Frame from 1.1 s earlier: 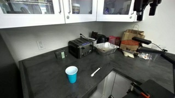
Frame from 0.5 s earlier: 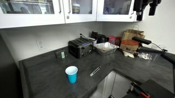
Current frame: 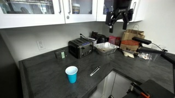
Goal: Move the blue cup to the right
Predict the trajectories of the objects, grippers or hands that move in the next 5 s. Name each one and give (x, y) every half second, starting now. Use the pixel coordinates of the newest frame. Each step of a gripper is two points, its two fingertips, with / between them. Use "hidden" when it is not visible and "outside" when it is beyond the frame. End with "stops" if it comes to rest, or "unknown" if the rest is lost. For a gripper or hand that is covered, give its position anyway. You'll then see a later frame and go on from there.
blue cup: (72, 74) (72, 74) (72, 74) (72, 74) (72, 74) (72, 74) (72, 72) (81, 59) (93, 54) (99, 55) (101, 56)
black robot gripper: (111, 33)/(124, 29) (93, 46)/(106, 44) (74, 59)/(87, 59) (72, 66)/(83, 65) (71, 71)/(81, 70) (74, 71)/(78, 71) (75, 68)/(77, 67) (84, 56)/(86, 56) (97, 51)/(98, 52) (102, 52)/(104, 53) (105, 54)/(106, 55)

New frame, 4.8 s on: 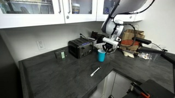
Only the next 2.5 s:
blue cup: (102, 55) (101, 57) (101, 58) (101, 59) stops
black robot gripper: (105, 53)/(106, 54) (104, 55)/(105, 56) (104, 56)/(106, 57) (103, 57)/(106, 58) (101, 54)/(107, 57) (100, 53)/(108, 56)

